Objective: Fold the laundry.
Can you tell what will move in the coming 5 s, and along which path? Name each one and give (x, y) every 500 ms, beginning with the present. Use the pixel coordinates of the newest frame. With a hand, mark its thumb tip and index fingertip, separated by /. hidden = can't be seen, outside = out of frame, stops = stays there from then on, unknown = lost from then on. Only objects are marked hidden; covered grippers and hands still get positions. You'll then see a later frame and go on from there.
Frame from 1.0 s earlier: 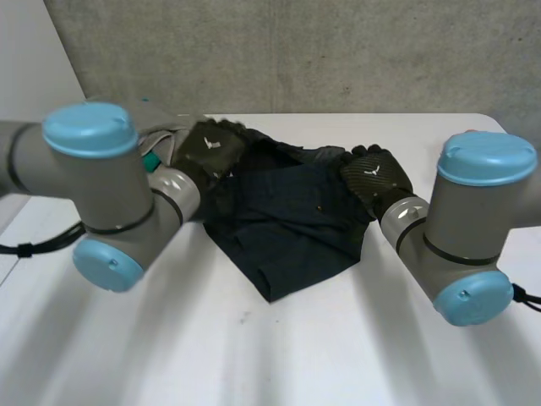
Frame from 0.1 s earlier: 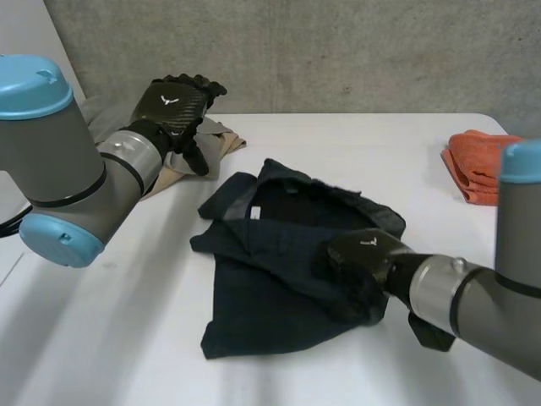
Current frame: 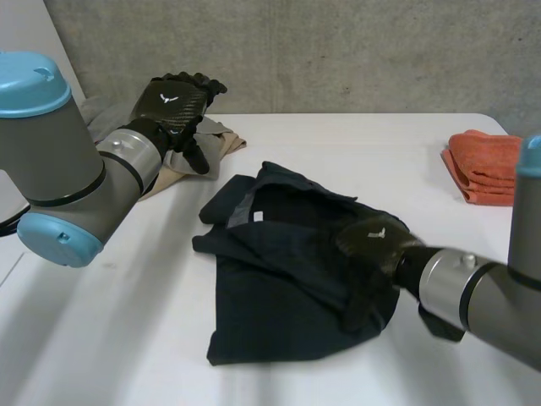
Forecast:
dark navy shorts: (294, 266) (298, 275) (310, 255) (316, 245) (314, 240) (313, 200) (296, 138) (296, 238) (296, 264) (293, 263) (295, 259)
left robot hand: (205, 171)/(225, 89) (185, 237)/(205, 162) (205, 272)/(230, 186) (232, 366)/(266, 278) (237, 337)/(257, 308) (254, 250)/(272, 203) outside (184, 132)/(188, 60) (197, 267)/(220, 198) (202, 388)/(235, 320) (215, 355)/(242, 311)
right robot hand: (348, 326)/(325, 250) (301, 221)/(290, 198) (384, 192)/(369, 158) (435, 230)/(405, 169) (442, 271)/(405, 228) (427, 222)/(411, 195) outside (368, 147)/(362, 78) (418, 249)/(387, 192) (425, 313)/(384, 265) (412, 287)/(385, 256)

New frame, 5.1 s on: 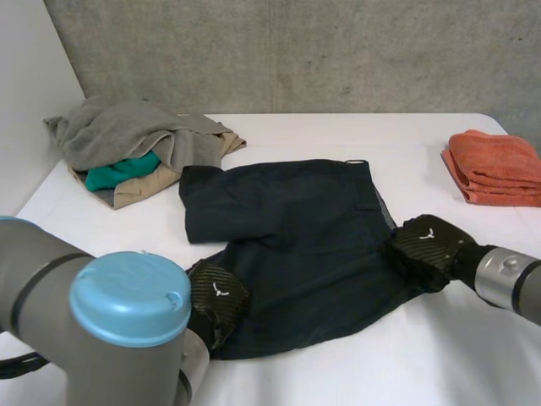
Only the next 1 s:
dark navy shorts: (296, 258) (287, 266) (284, 259)
left robot hand: (218, 343)/(243, 304) (211, 309)/(237, 275) (201, 277)/(223, 243)
right robot hand: (410, 279)/(387, 252) (406, 309)/(386, 277) (402, 298)/(381, 266)

